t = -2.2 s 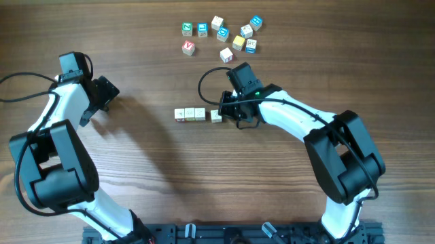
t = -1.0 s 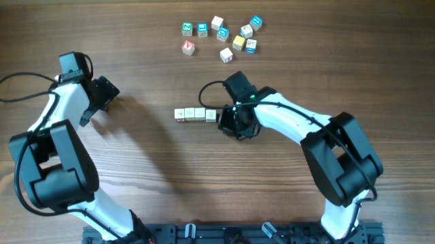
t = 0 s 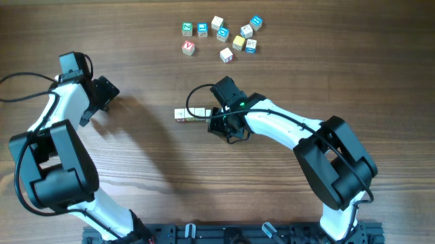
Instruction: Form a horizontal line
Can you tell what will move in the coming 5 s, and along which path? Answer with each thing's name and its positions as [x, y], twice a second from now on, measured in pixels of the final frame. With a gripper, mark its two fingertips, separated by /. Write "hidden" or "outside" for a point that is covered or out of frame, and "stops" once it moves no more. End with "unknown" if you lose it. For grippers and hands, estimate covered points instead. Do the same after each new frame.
robot's right gripper: [215, 131]/[215, 131] [215, 128]/[215, 128] [212, 123]/[212, 123] [224, 117]/[224, 117] [219, 113]/[220, 113] [219, 116]/[219, 116] [221, 113]/[224, 114] [217, 112]/[227, 115] [225, 113]/[225, 113] [231, 95]/[232, 95] [231, 28]/[252, 29]

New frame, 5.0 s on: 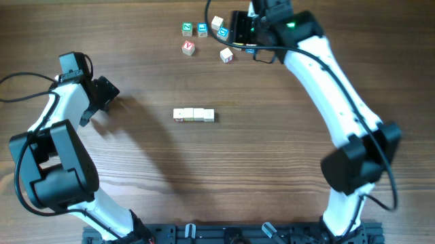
white block with red letter: [226, 55] hidden hidden hidden [248, 83] [244, 97] [234, 110] [232, 113] stops
robot's right gripper: [231, 28]/[252, 29] [223, 53]/[241, 48] [222, 54]/[233, 50] [226, 55]/[232, 52] [246, 71]/[255, 70] [240, 96]/[249, 96] [228, 108]/[236, 108] [228, 100]/[244, 100] [245, 101]/[261, 102] [244, 107]/[254, 107] [244, 109]/[250, 109]

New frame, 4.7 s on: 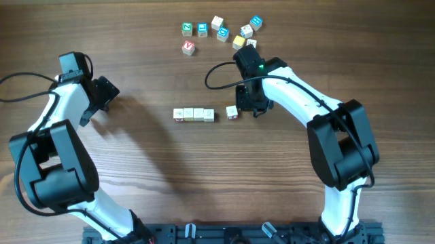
white block with red letter: [232, 113] [229, 113] [227, 113] [225, 114] stops
robot's right gripper: [246, 107]/[251, 107] [237, 112]/[242, 112] [233, 114]/[238, 114] [239, 109]/[243, 109] [237, 109]/[241, 109] [240, 105]/[242, 105] [239, 104]/[242, 104] [235, 106]/[237, 107] [230, 112]/[232, 112] [234, 108]/[236, 108] [234, 103]/[235, 103]

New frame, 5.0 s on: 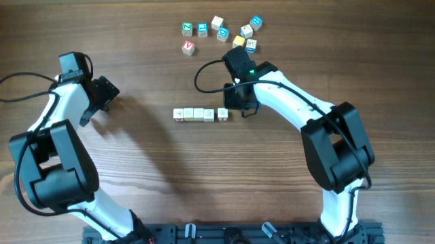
robot's right gripper: [234, 103]/[235, 103] [231, 98]/[232, 98] [230, 95]/[230, 95] [230, 95]/[230, 95] [229, 99]/[230, 99] [229, 106]/[229, 106] [233, 111]/[233, 111] [229, 116]/[230, 116] [235, 130]/[236, 130] [225, 136]/[225, 136] [225, 135]/[226, 135]

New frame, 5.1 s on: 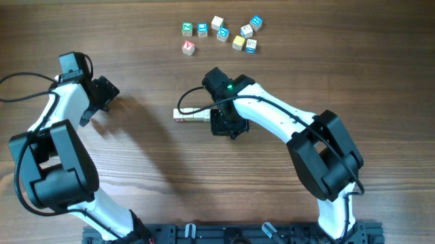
robot's right gripper: [225, 133]/[225, 133] [222, 129]/[222, 129] [219, 126]/[220, 126] [218, 124]/[218, 124] [226, 130]/[227, 130] [233, 117]/[234, 117] [234, 112]/[236, 112] [230, 109]/[231, 109] [228, 112]/[230, 112] [229, 112]/[231, 112] [246, 97]/[273, 101]

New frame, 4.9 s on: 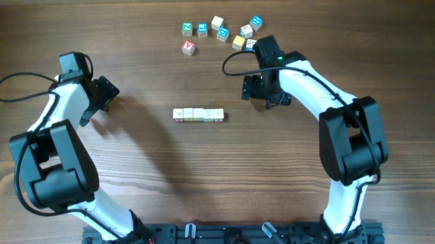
robot's left gripper: [87, 116]/[110, 95] [87, 116]/[110, 95] [87, 116]/[110, 95] [87, 115]/[110, 94] [27, 82]/[56, 51] [47, 107]/[73, 80] [90, 122]/[119, 112] [103, 136]/[130, 124] stops
robot's right gripper: [247, 96]/[275, 100] [241, 96]/[271, 100] [232, 68]/[260, 72] stops

